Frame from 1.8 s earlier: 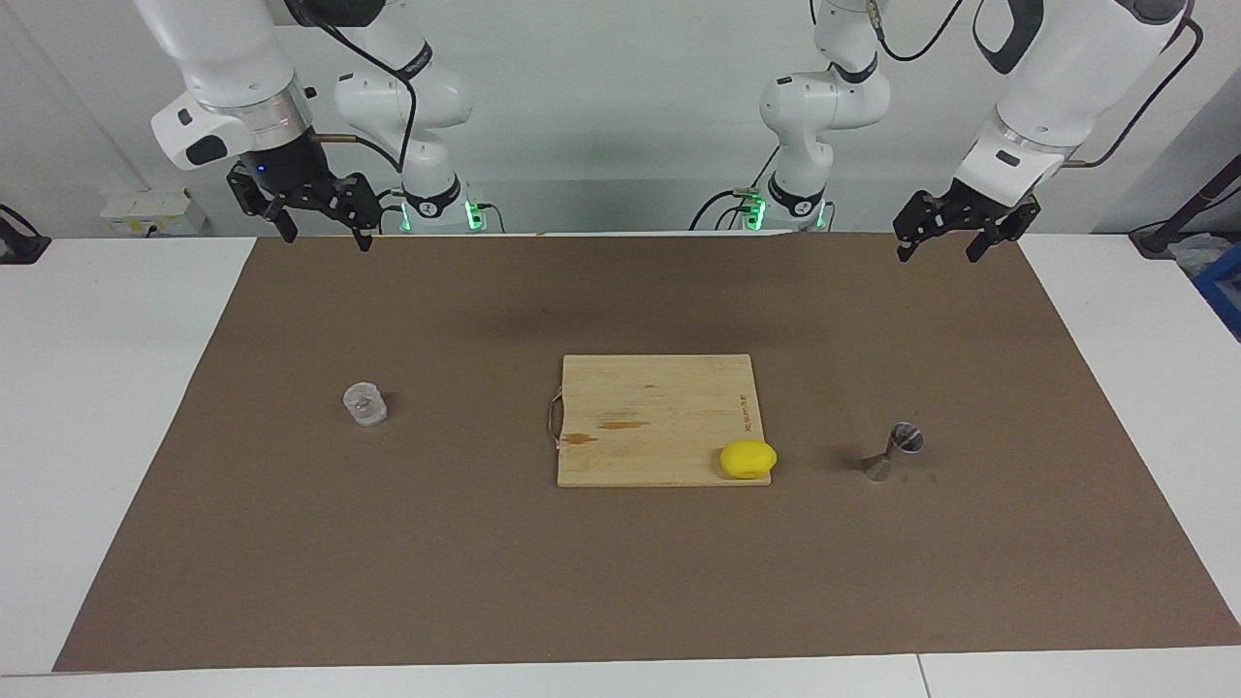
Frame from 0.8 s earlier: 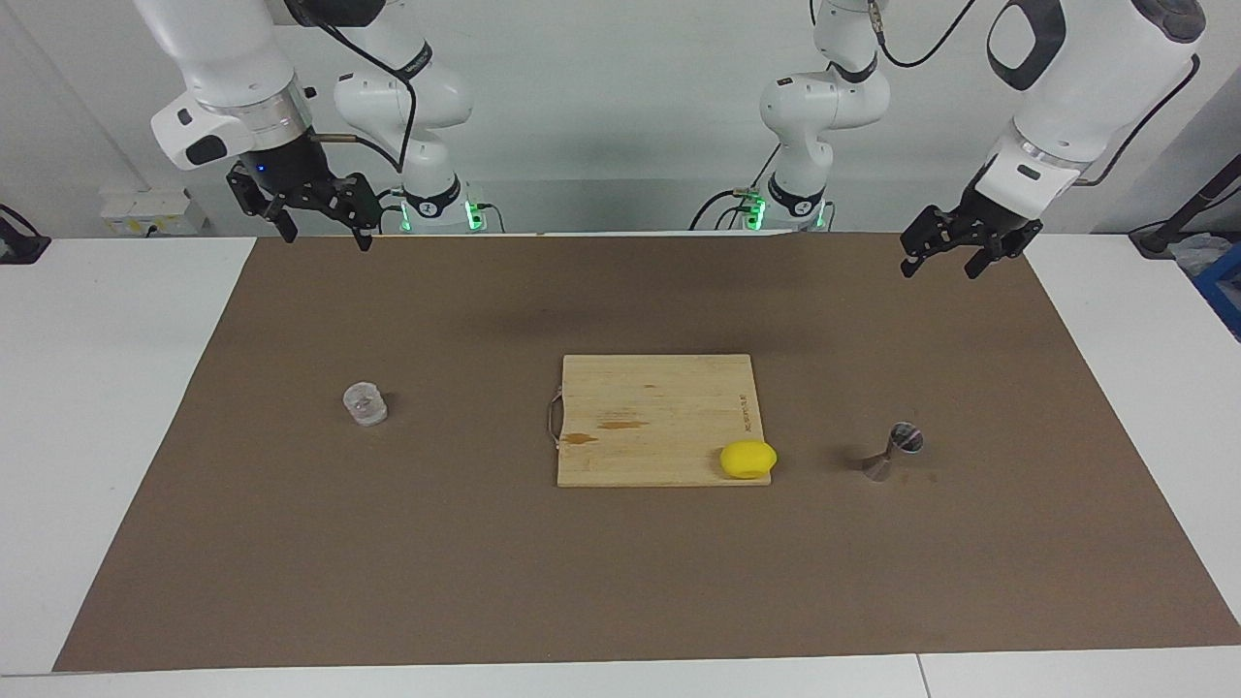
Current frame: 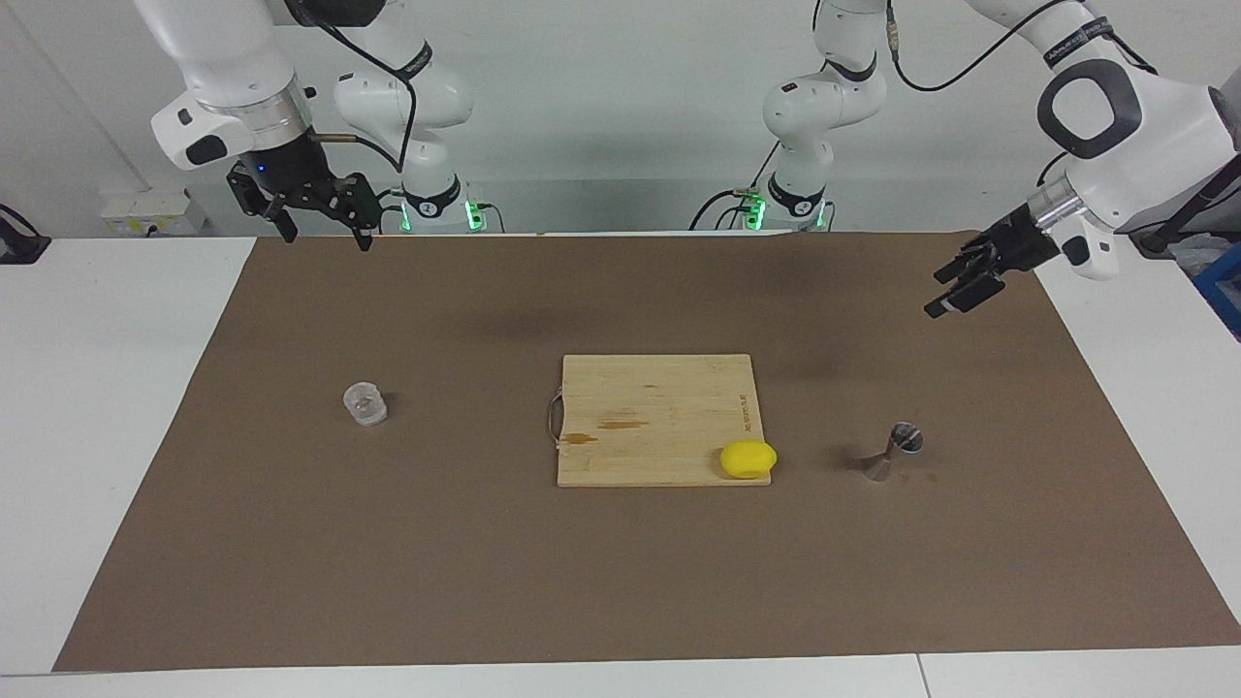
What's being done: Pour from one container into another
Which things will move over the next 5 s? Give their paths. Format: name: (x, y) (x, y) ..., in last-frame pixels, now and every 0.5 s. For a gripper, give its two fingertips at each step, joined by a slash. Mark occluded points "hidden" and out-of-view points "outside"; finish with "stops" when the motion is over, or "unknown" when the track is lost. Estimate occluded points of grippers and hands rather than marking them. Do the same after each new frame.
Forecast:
metal jigger: (894, 452) (894, 452) (894, 452) (894, 452) (894, 452) (894, 452) (893, 452) (892, 452) (887, 451) (857, 443) (756, 419)
robot's left gripper: (931, 309)/(941, 279) (963, 388)/(920, 344) (964, 423)/(912, 382) (949, 439)/(898, 400) (939, 447)/(887, 410) (932, 449)/(885, 416) (928, 450)/(885, 420) (919, 451)/(881, 424) (916, 449)/(889, 430) (888, 445)/(862, 423) (780, 416)/(757, 388)

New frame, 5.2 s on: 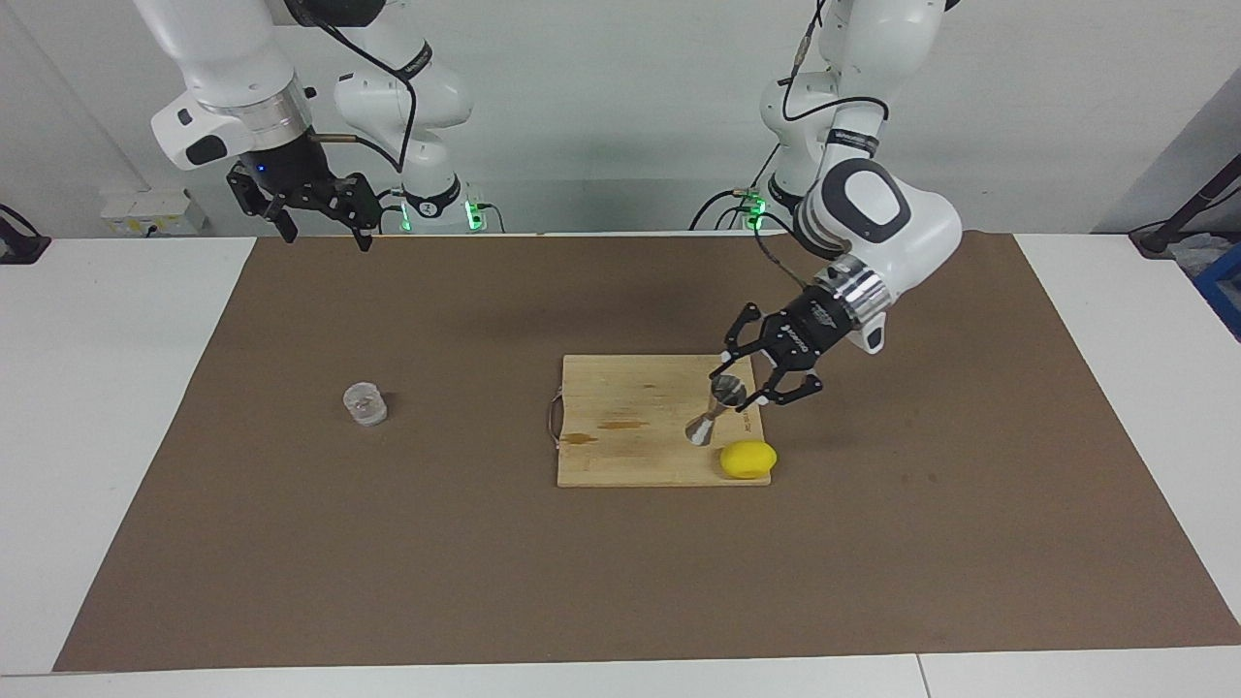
metal jigger: (716, 409) (635, 395) (604, 427) (600, 426) (598, 423) (600, 421) stops
robot's left gripper: (736, 410)/(712, 382) (637, 397)/(614, 372) (618, 437)/(595, 413) (610, 435)/(587, 412) (611, 427)/(589, 404) (614, 425)/(593, 403) (618, 427)/(596, 405) (637, 416)/(593, 374) (696, 399)/(650, 354) (810, 408)/(766, 372) (887, 392)/(860, 356)
robot's right gripper: (295, 237)/(364, 245) (295, 237)/(364, 245) (295, 237)/(364, 245) (295, 237)/(364, 245) (295, 237)/(364, 245) (295, 236)/(365, 244) (290, 244)/(356, 256) (288, 298)/(338, 326) (300, 357)/(330, 397) (305, 383)/(316, 427) (316, 396)/(316, 442)

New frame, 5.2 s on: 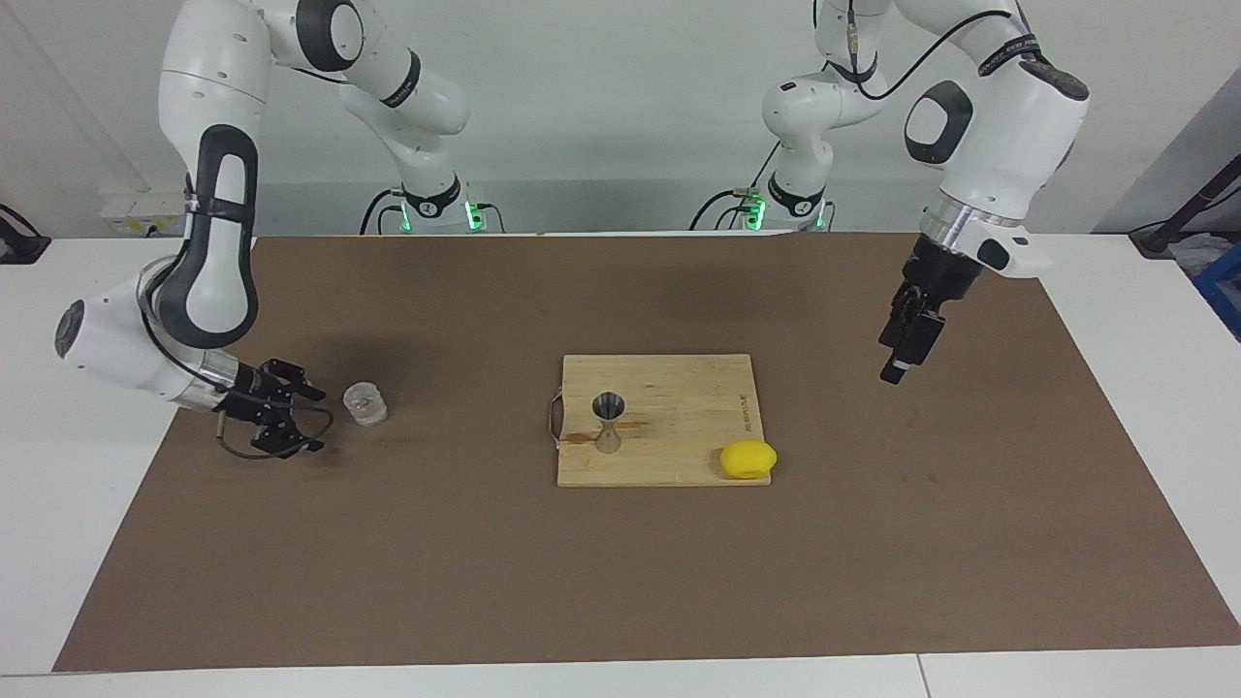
small clear glass: (365, 403) (365, 403) (365, 404) (370, 407) (386, 409) (424, 411) (476, 415) (529, 416) (566, 416) stops
robot's left gripper: (891, 380)/(885, 346) (902, 346)/(943, 325) (934, 310)/(992, 303) (935, 295)/(998, 290) (904, 295)/(969, 294) (910, 257)/(974, 255) (910, 246)/(975, 245) stops
robot's right gripper: (321, 400)/(319, 446) (341, 396)/(340, 441) (358, 395)/(357, 438) (379, 405)/(378, 429) (397, 405)/(396, 430) (432, 404)/(429, 432) (481, 410)/(476, 440) (538, 412)/(532, 442) (573, 416)/(567, 446) (572, 409)/(575, 436) (562, 408)/(569, 434)

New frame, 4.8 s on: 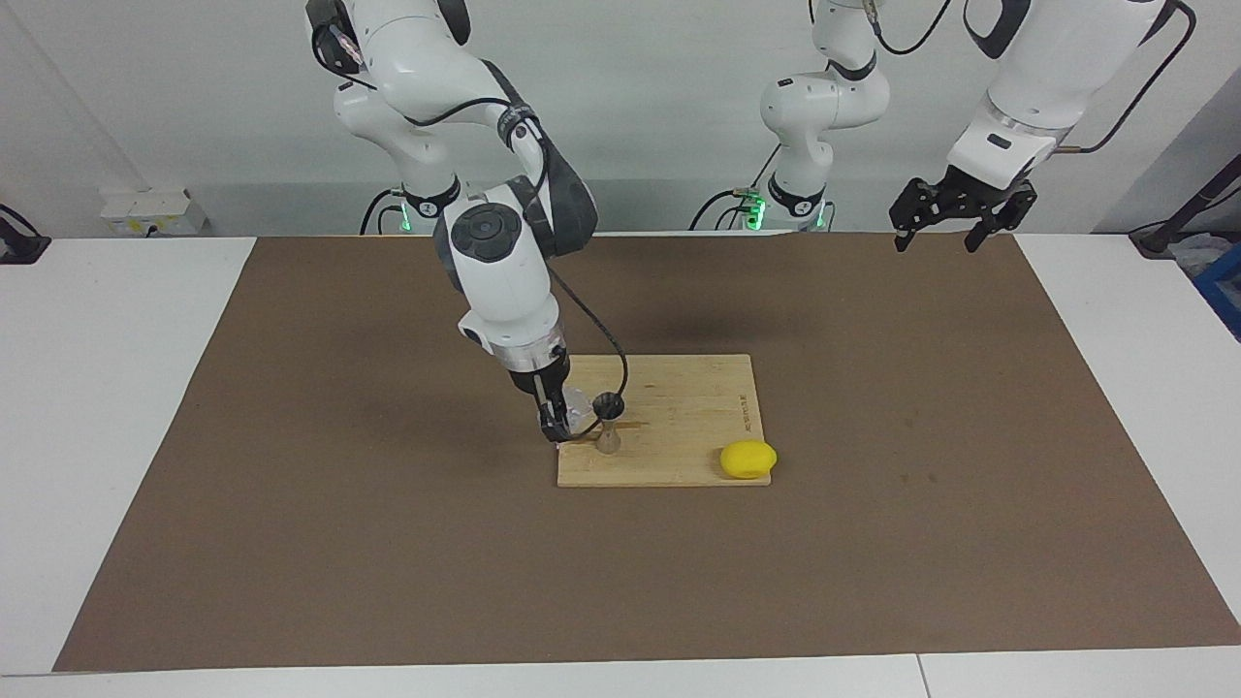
small clear glass: (574, 411) (570, 409) (570, 408) (570, 407) (570, 407) (568, 409) (572, 409) (568, 412) (561, 414) (529, 416) (461, 418)
robot's right gripper: (560, 411)/(565, 437) (568, 406)/(577, 431) (570, 405)/(583, 428) (565, 406)/(581, 429) (565, 406)/(582, 428) (562, 412)/(581, 432) (565, 413)/(585, 433) (562, 414)/(581, 434) (554, 414)/(569, 436) (524, 414)/(531, 441) (460, 420)/(462, 448)

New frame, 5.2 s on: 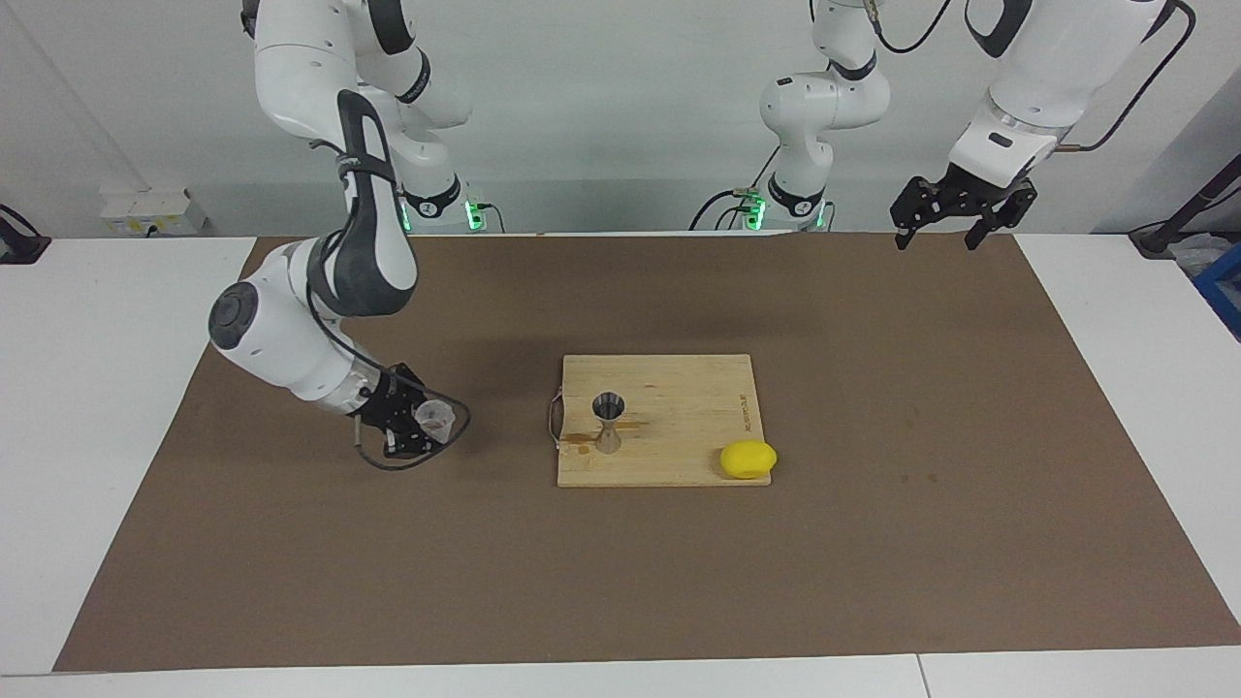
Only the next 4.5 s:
small clear glass: (434, 419) (407, 418) (379, 417) stops
robot's right gripper: (437, 419)/(438, 447) (390, 416)/(389, 442) (386, 416)/(385, 440) (381, 402)/(381, 445) (367, 399)/(365, 442) (349, 386)/(355, 427) (361, 360)/(395, 388) (349, 333)/(401, 349) (323, 294)/(386, 305) (312, 266)/(379, 274)

